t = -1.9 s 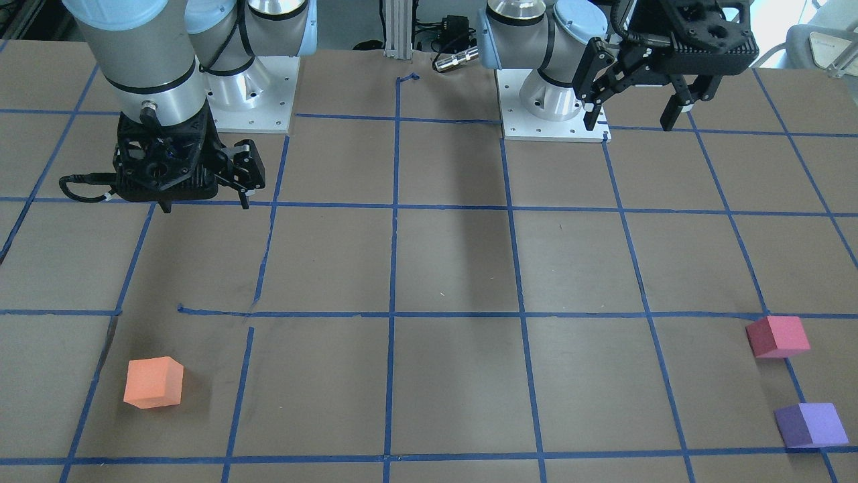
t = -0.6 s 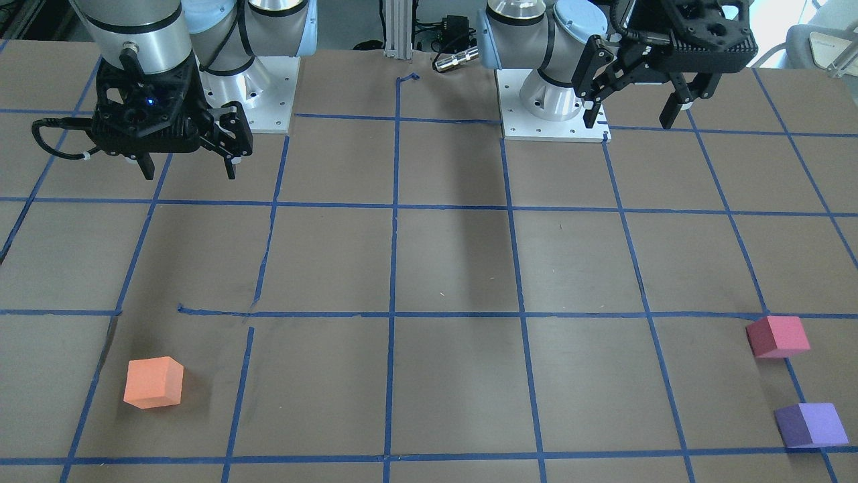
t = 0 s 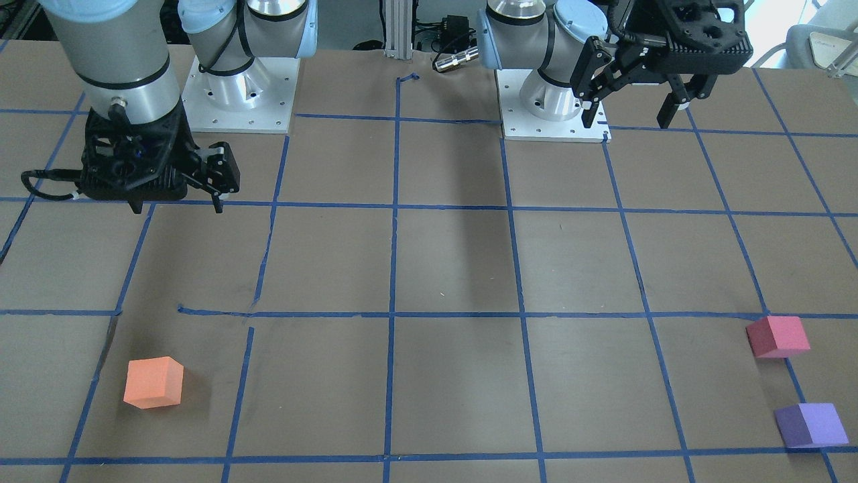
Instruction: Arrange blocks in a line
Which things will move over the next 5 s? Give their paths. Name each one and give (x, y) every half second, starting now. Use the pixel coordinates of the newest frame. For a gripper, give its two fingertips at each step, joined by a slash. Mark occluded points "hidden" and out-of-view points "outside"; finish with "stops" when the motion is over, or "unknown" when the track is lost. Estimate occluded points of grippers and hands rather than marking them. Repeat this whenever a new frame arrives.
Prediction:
orange block: (154, 382) (154, 382) (154, 382) (154, 382) (154, 382) (175, 393) (215, 400) (318, 386) (401, 373) (423, 364) (425, 364)
robot's left gripper: (657, 126)/(588, 125) (656, 126)/(588, 125) (656, 126)/(588, 125) (658, 126)/(589, 126) (658, 126)/(589, 126) (658, 126)/(589, 126) (658, 126)/(589, 126) (658, 126)/(589, 126) (658, 126)/(590, 126) (658, 149)/(589, 147) (664, 172)/(594, 171)
robot's right gripper: (216, 214)/(142, 214) (168, 325)/(95, 326) (157, 367)/(91, 372) (175, 382)/(114, 391) (181, 385)/(122, 394) (168, 392)/(131, 400) (228, 404)/(190, 410) (345, 389)/(312, 393) (416, 371)/(385, 376) (437, 362)/(407, 367) (447, 364)/(396, 372)

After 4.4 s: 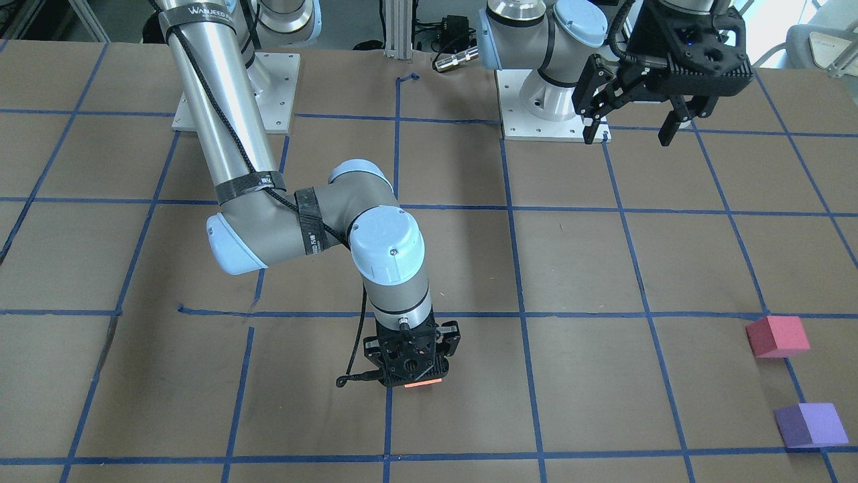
orange block: (422, 364) (424, 364) (426, 365) (428, 365) (428, 365) (428, 365) (428, 365) (428, 365) (428, 365) (459, 373) (504, 384)
robot's left gripper: (658, 143)/(589, 142) (663, 169)/(593, 168) (664, 186)/(594, 185) (634, 243)/(571, 240) (605, 304)/(550, 302) (569, 339)/(515, 341) (484, 359)/(430, 363) (453, 368)/(400, 371) (454, 369)/(403, 373) (446, 370)/(412, 375) (457, 376)/(427, 380)
robot's right gripper: (434, 363)/(405, 368) (447, 363)/(403, 370) (387, 352)/(328, 355) (294, 278)/(229, 278) (269, 251)/(198, 252) (262, 255)/(190, 257) (253, 244)/(180, 246) (257, 240)/(184, 242) (256, 234)/(182, 240) (253, 224)/(180, 233) (254, 210)/(182, 218)

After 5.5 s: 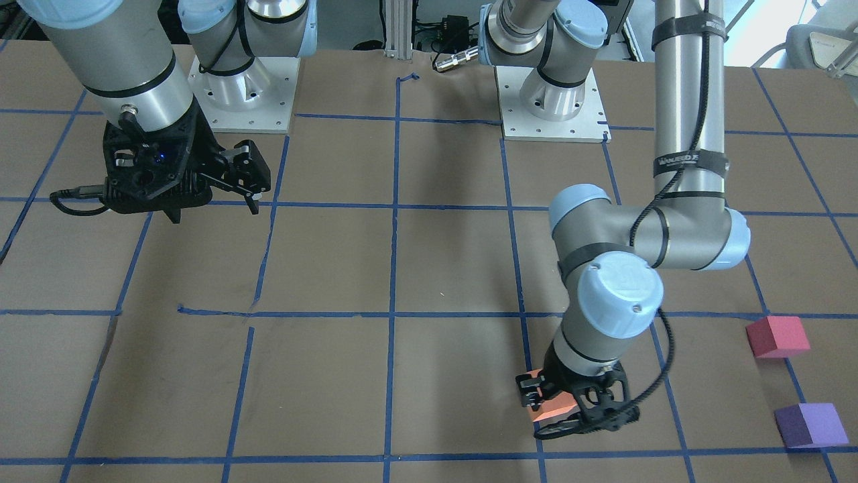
orange block: (551, 396) (665, 393) (748, 388) (773, 383) (797, 377) (812, 373) (806, 375) (800, 377) stops
robot's left gripper: (558, 396)/(528, 403) (680, 402)/(650, 409) (786, 384)/(756, 386) (811, 362)/(784, 366) (828, 374)/(799, 375) (829, 381)/(800, 380) (824, 382)/(795, 381) (813, 385)/(785, 384) (807, 387)/(780, 386) stops

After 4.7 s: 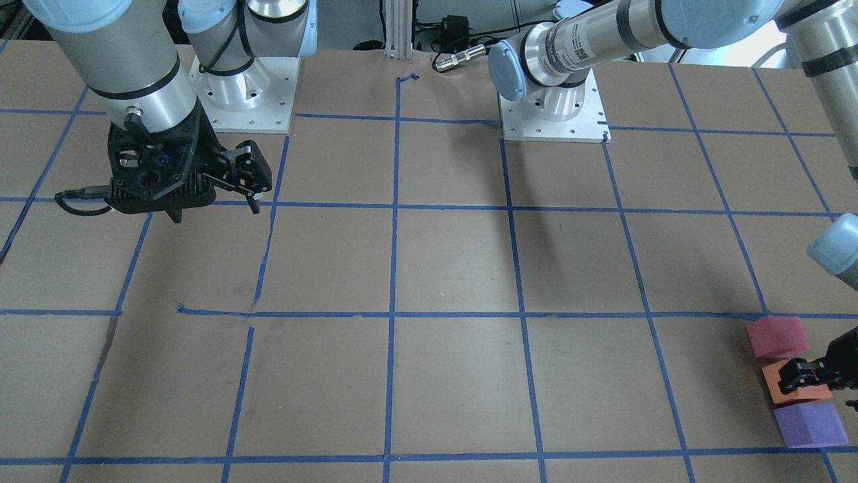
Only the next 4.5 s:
robot's left gripper: (810, 390)/(782, 389) (807, 389)/(777, 388) (825, 386)/(776, 384) outside/(809, 372) outside/(815, 280) (822, 211)/(756, 206) (726, 204)/(663, 206) (623, 194)/(558, 196) (630, 187)/(562, 190) (633, 187)/(565, 188)
robot's right gripper: (254, 208)/(183, 217) (253, 208)/(182, 216) (253, 208)/(182, 216) (253, 208)/(182, 216) (253, 208)/(182, 216) (242, 212)/(170, 219) (229, 206)/(156, 212) (232, 203)/(160, 209) stops

